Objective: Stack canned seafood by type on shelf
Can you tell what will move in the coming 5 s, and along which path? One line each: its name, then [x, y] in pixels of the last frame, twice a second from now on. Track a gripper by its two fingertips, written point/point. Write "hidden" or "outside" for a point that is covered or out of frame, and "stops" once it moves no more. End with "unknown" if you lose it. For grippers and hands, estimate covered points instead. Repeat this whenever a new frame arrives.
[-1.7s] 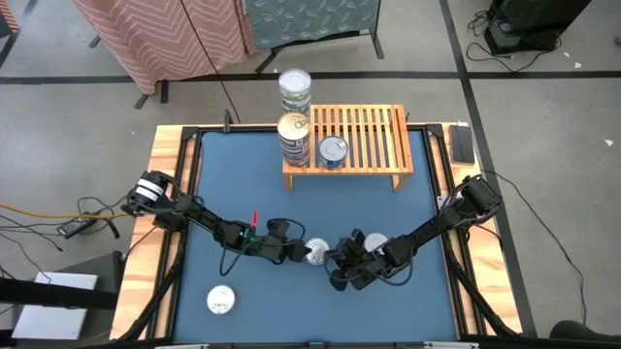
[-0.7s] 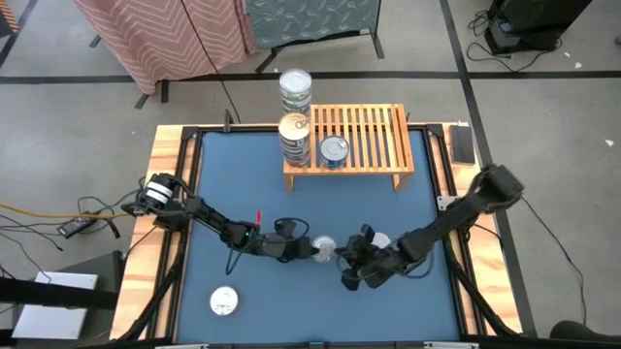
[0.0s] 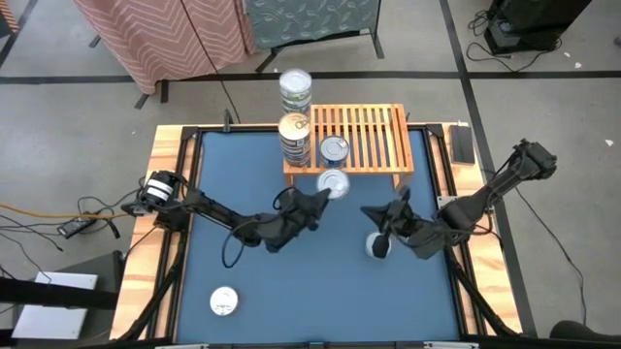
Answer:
blue can with silver pull-tab lid: [333, 184] [338, 170] [343, 155] [346, 144] [342, 145] [342, 144] [340, 145] [338, 144] stops
robot's left gripper: [330, 192]/[329, 189] [337, 166]/[338, 161] [329, 153]/[331, 148] [346, 153]/[347, 148] [341, 154]/[342, 149] [342, 155]/[342, 150] [340, 156]/[341, 150] [338, 152]/[339, 146] [338, 155]/[338, 143] stops
robot's right gripper: [361, 209]/[361, 209] [373, 203]/[373, 203] [389, 190]/[389, 190] [402, 188]/[402, 188] [406, 186]/[406, 186] [406, 186]/[406, 186] [406, 185]/[406, 185] [405, 182]/[405, 182] [403, 185]/[405, 180] [396, 187]/[398, 179] [379, 186]/[380, 178]

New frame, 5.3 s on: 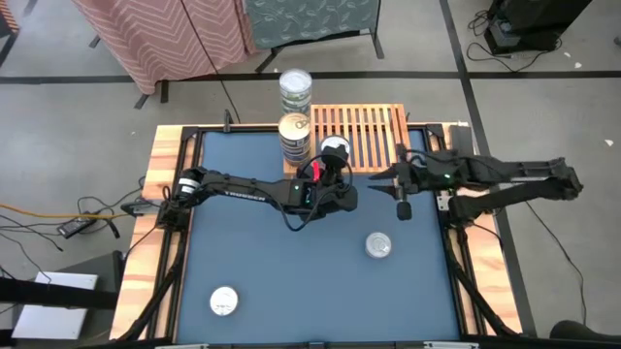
robot's left gripper: [339, 159]/[342, 143] [341, 163]/[346, 146] [336, 151]/[341, 134] [336, 151]/[342, 133] [334, 152]/[342, 135] [338, 158]/[347, 141] [342, 165]/[358, 154] [323, 218]/[340, 232] [248, 268]/[262, 291] [263, 291]/[277, 311] [279, 298]/[291, 318]
robot's right gripper: [369, 187]/[368, 180] [368, 179]/[367, 172] [368, 175]/[366, 169] [355, 156]/[355, 153] [349, 157]/[349, 157] [349, 154]/[349, 154] [354, 155]/[354, 155] [390, 210]/[390, 210] [369, 229]/[369, 229] [365, 247]/[365, 247] [341, 188]/[341, 187]

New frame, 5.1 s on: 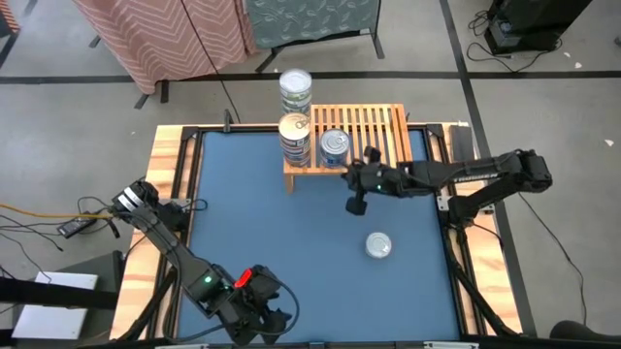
blue can with silver pull-tab lid: [335, 144] [335, 142] [336, 140] [336, 129] [337, 120] stops
blue can with silver pull-tab lid: [334, 153] [334, 151] [335, 149] [335, 139] [336, 130] stops
robot's left gripper: [279, 295]/[291, 316] [281, 290]/[293, 311] [282, 284]/[295, 304] [284, 276]/[298, 295] [285, 273]/[299, 292] [288, 283]/[302, 302] [294, 285]/[306, 306] [296, 285]/[307, 307] [297, 284]/[308, 307] [300, 281]/[312, 301] [298, 248]/[309, 270]
robot's right gripper: [341, 179]/[341, 179] [333, 177]/[333, 177] [334, 166]/[334, 166] [335, 153]/[335, 153] [336, 143]/[336, 142] [327, 150]/[327, 150] [361, 158]/[361, 158] [430, 141]/[430, 140] [443, 136]/[443, 135] [443, 136]/[443, 135] [471, 149]/[471, 149]

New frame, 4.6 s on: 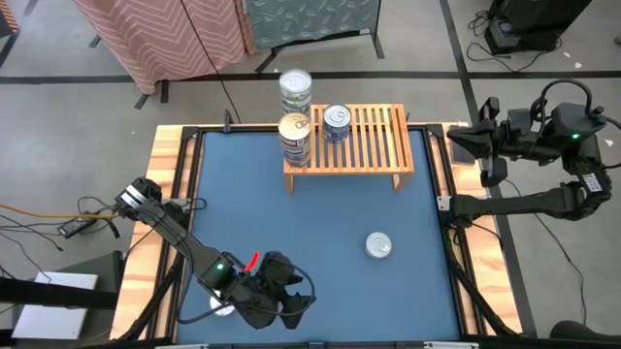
robot's left gripper: [303, 279]/[316, 298] [292, 237]/[303, 260] [290, 237]/[296, 252] [288, 231]/[289, 241] [290, 223]/[290, 230] [302, 246]/[300, 250] [262, 186]/[254, 192] [229, 164]/[230, 169] [248, 186]/[244, 190] [248, 195]/[248, 201] [251, 202]/[254, 206]
robot's right gripper: [443, 136]/[443, 136] [476, 151]/[476, 151] [427, 195]/[427, 195] [424, 208]/[424, 208] [400, 220]/[400, 220] [394, 229]/[394, 229] [410, 200]/[410, 200] [458, 163]/[458, 163] [449, 179]/[449, 179] [421, 205]/[420, 205] [397, 227]/[397, 227]

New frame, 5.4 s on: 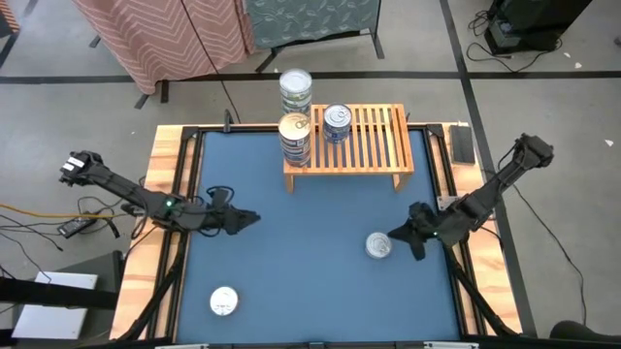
short silver can: [378, 245] [378, 245] [378, 245] [359, 246] [342, 245] [335, 242] [335, 242] [335, 242] [336, 242] [333, 242] [330, 241]
robot's left gripper: [256, 214]/[261, 218] [262, 217]/[267, 220] [265, 215]/[267, 221] [265, 215]/[267, 222] [265, 216]/[267, 222] [273, 230]/[277, 239] [291, 241]/[296, 245] [295, 239]/[301, 236] [295, 235]/[302, 231] [297, 232]/[306, 229] [298, 229]/[305, 226]
robot's right gripper: [388, 235]/[388, 235] [390, 239]/[390, 239] [391, 240]/[391, 240] [373, 253]/[373, 253] [328, 247]/[328, 247] [340, 235]/[340, 235] [344, 241]/[344, 241] [342, 244]/[342, 244] [345, 243]/[345, 243] [345, 240]/[345, 240] [340, 238]/[341, 238]

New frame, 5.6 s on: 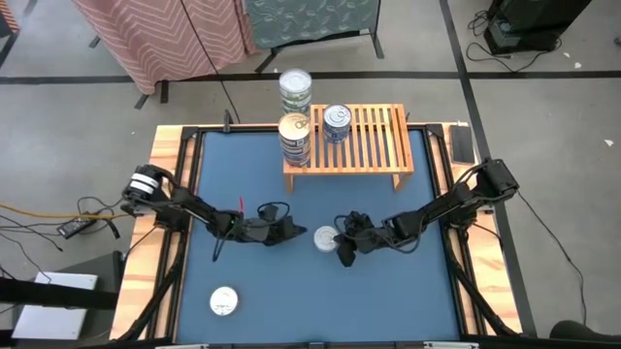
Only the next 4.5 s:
robot's left gripper: [299, 233]/[307, 230] [306, 236]/[314, 232] [308, 238]/[317, 236] [307, 238]/[317, 235] [308, 236]/[319, 233] [314, 236]/[325, 234] [316, 237]/[327, 236] [316, 240]/[328, 239] [315, 246]/[326, 245] [312, 248]/[324, 247]

